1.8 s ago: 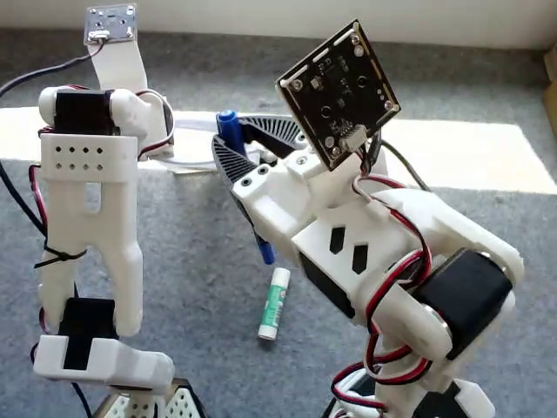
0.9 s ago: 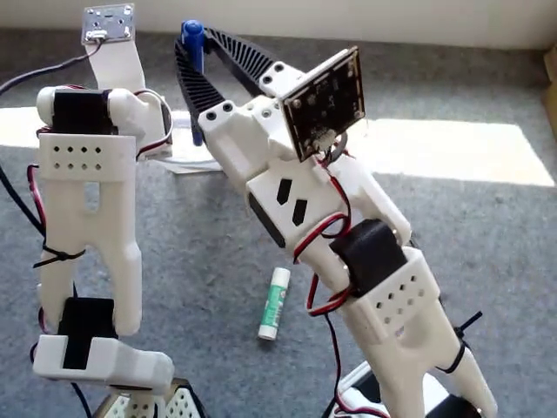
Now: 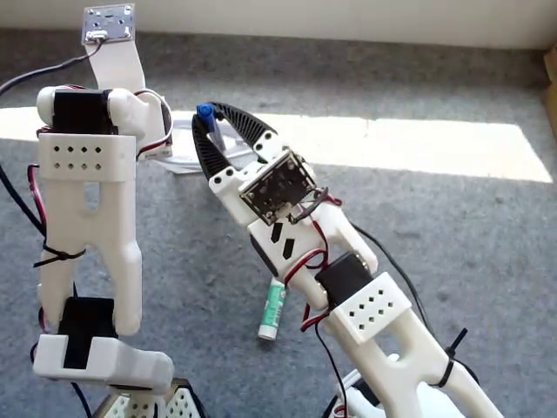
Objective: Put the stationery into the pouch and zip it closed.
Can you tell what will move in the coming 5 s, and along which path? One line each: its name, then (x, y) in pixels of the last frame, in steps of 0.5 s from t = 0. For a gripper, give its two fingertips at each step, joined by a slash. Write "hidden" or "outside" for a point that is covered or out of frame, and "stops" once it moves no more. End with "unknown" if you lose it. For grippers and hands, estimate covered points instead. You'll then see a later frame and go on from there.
blue pen: (214, 130) (212, 135) (210, 141) (206, 150) (201, 160) stops
green and white glue stick: (274, 304) (274, 304) (274, 304) (274, 304) (274, 304) (274, 304) (274, 304) (274, 304) (274, 304) (274, 301) (278, 288)
right gripper: (195, 117)/(213, 104) (196, 122)/(215, 111) (196, 130)/(214, 119) (194, 137)/(215, 121) (203, 153)/(227, 131) (230, 188)/(253, 171) (258, 228)/(284, 216) (266, 266)/(296, 262) (264, 285)/(294, 287) (268, 285)/(289, 289) (271, 273)/(289, 276)

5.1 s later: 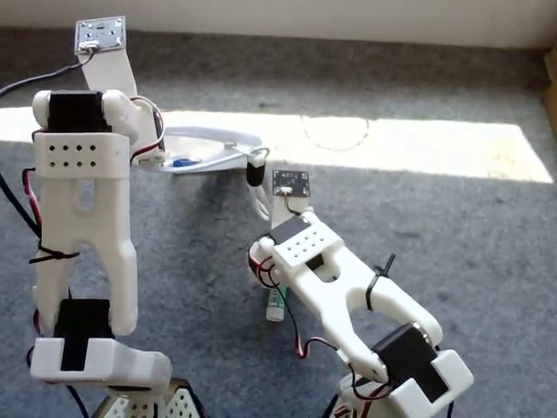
green and white glue stick: (278, 286) (286, 280) (284, 280) (283, 277) (282, 268) (280, 242) (268, 202) (226, 184) (186, 165) (173, 145) (183, 132)
right gripper: (272, 271)/(289, 273) (281, 265)/(298, 269) (280, 263)/(297, 267) (279, 259)/(297, 263) (277, 246)/(296, 250) (271, 217)/(292, 215) (252, 186)/(277, 175) (204, 173)/(228, 154) (160, 159)/(182, 134) (148, 138)/(169, 115) (159, 123)/(180, 103)

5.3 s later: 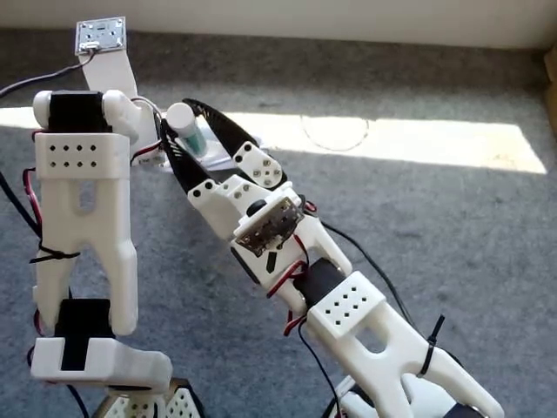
green and white glue stick: (186, 130) (193, 141) (199, 152) (199, 155) stops
right gripper: (163, 120)/(184, 100) (169, 126)/(191, 103) (175, 132)/(198, 105) (191, 137)/(210, 118) (210, 143)/(224, 134) (227, 155)/(244, 146) (239, 169)/(261, 156) (243, 171)/(266, 159) (246, 170)/(268, 161) (249, 170)/(270, 162) (252, 171)/(272, 163)

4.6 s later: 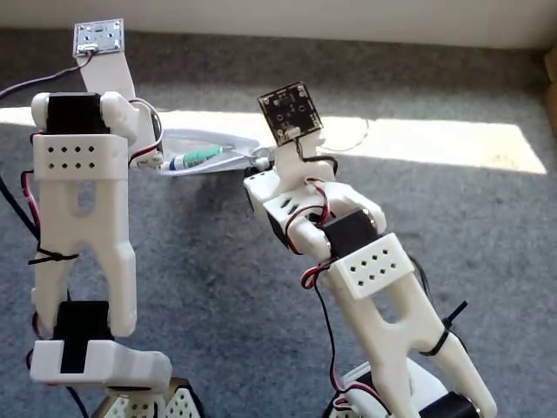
right gripper: (250, 170)/(271, 162) (253, 171)/(272, 163) (256, 172)/(273, 165) (258, 178)/(275, 173) (263, 193)/(280, 186) (255, 186)/(274, 182) (246, 179)/(268, 178) (244, 177)/(270, 171) (242, 175)/(271, 164) (241, 172)/(269, 158) (238, 176)/(266, 157)

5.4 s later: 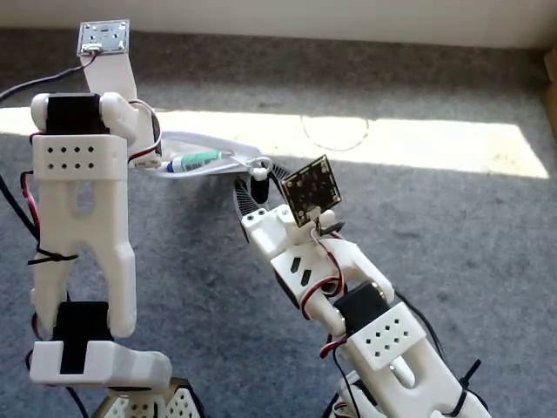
blue pen: (191, 165) (191, 166) (191, 166) (191, 166) (191, 166) (195, 166) (232, 171) (272, 185) hidden hidden hidden
green and white glue stick: (197, 160) (197, 161) (197, 161) (197, 161) (197, 161) (210, 167) (242, 171) (279, 191) hidden hidden hidden
translucent zip pouch: (203, 154) (203, 154) (203, 154) (203, 154) (203, 154) (207, 158) (236, 163) (278, 173) (312, 172) (319, 169) (319, 168)
left gripper: (138, 159)/(145, 159) (138, 159)/(145, 159) (138, 159)/(145, 159) (138, 159)/(145, 159) (138, 159)/(145, 159) (138, 154)/(165, 155) (182, 148)/(221, 151) (241, 153)/(281, 166) (282, 166)/(320, 187) (286, 156)/(329, 179) (279, 147)/(329, 172)
right gripper: (238, 178)/(267, 161) (239, 180)/(266, 167) (240, 183)/(264, 172) (239, 186)/(262, 177) (241, 185)/(263, 177) (253, 209)/(275, 200) (264, 235)/(287, 227) (265, 244)/(289, 237) stops

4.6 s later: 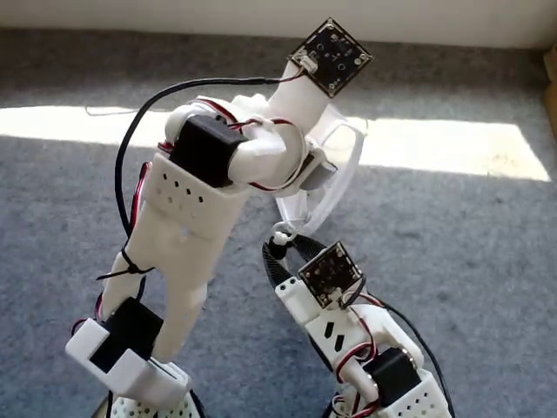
blue pen: hidden hidden hidden (318, 173) (322, 169) (325, 168) (327, 170) (328, 171) stops
green and white glue stick: hidden hidden hidden (304, 179) (311, 175) (316, 176) stops
translucent zip pouch: (319, 169) (319, 168) (329, 175) (347, 183) (355, 178) (358, 176) stops
left gripper: (285, 152)/(330, 176) (278, 145)/(328, 172) (256, 139)/(311, 163) (230, 140)/(283, 162) (239, 161)/(284, 186) (262, 185)/(300, 218) (283, 193)/(314, 233) (301, 190)/(323, 236) (318, 189)/(333, 239) (331, 188)/(346, 239) (335, 193)/(350, 245)
right gripper: (265, 244)/(290, 237) (266, 246)/(290, 238) (272, 241)/(297, 234) (297, 226)/(323, 220) (327, 214)/(354, 212) (337, 211)/(363, 210) (337, 213)/(364, 212) (339, 217)/(366, 215) (339, 220)/(367, 217) stops

